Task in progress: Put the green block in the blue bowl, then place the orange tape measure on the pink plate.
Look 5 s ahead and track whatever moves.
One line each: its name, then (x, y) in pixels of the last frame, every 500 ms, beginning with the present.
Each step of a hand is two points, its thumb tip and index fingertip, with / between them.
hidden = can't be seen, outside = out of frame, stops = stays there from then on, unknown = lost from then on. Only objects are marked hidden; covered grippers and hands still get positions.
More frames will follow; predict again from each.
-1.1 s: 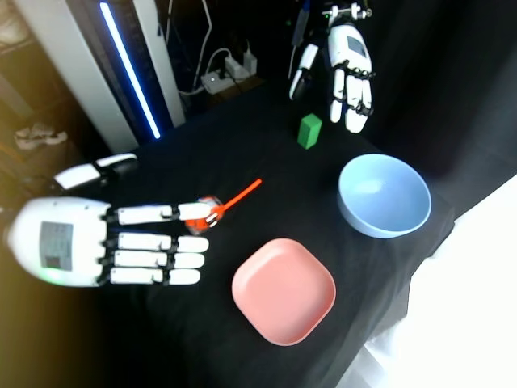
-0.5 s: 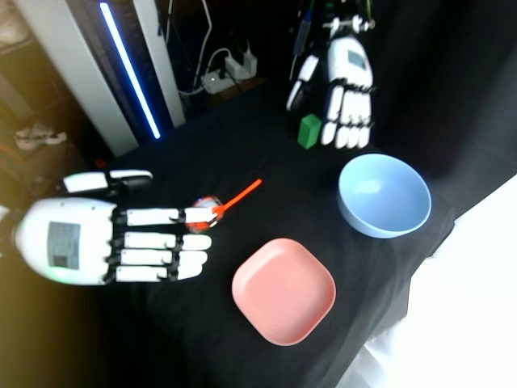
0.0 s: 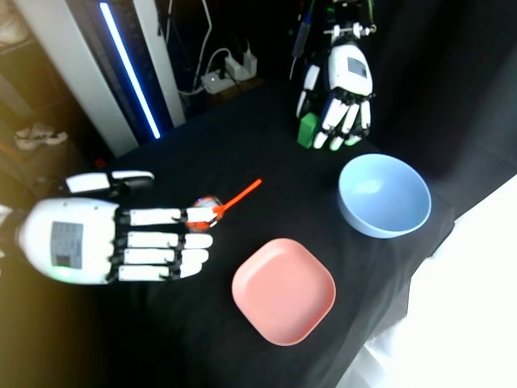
green block: (308, 130) (303, 128) (300, 130) (300, 129) (282, 131) (278, 132) (280, 131) (286, 129) (298, 128) (359, 141) (363, 199)
left robot hand: (153, 177)/(217, 214) (153, 177)/(217, 214) (154, 179)/(217, 214) (155, 179)/(217, 214) (156, 176)/(217, 213) (156, 175)/(217, 214) (157, 175)/(217, 214) (157, 175)/(217, 215) (158, 175)/(217, 216) (159, 176)/(217, 217) (161, 188)/(218, 220)
right robot hand: (299, 116)/(317, 146) (304, 112)/(305, 139) (298, 116)/(308, 145) (301, 113)/(306, 139) (308, 119)/(308, 134) (290, 117)/(298, 140) (280, 114)/(293, 145) (289, 113)/(297, 140) (302, 114)/(308, 138) (361, 127)/(379, 150) (359, 174)/(390, 203)

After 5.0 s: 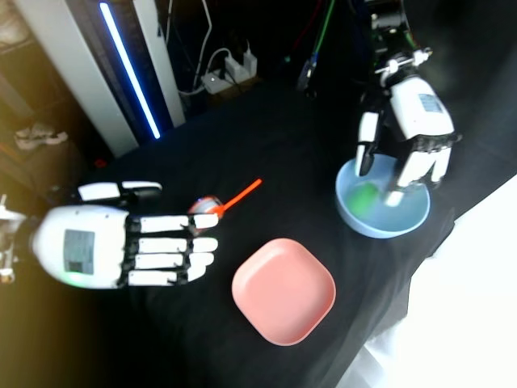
orange tape measure: (208, 213) (208, 213) (208, 213) (208, 213) (212, 209) (217, 205) (222, 201) (264, 250) (281, 294) (302, 297) (302, 297)
left robot hand: (161, 188)/(218, 220) (162, 187)/(219, 216) (168, 186)/(226, 205) (180, 188)/(234, 202) (191, 189)/(243, 200) (201, 190)/(251, 198) (212, 191)/(260, 196) (256, 219)/(321, 247) (277, 227)/(366, 288) (177, 157)/(265, 227) (94, 108)/(87, 149)
right robot hand: (359, 174)/(390, 203) (324, 131)/(371, 156) (288, 110)/(329, 136) (280, 103)/(324, 131) (280, 103)/(325, 132) (280, 104)/(325, 133) (280, 105)/(324, 133) (279, 105)/(321, 134) (282, 106)/(321, 135) (293, 87)/(342, 103) (275, 56)/(338, 70)

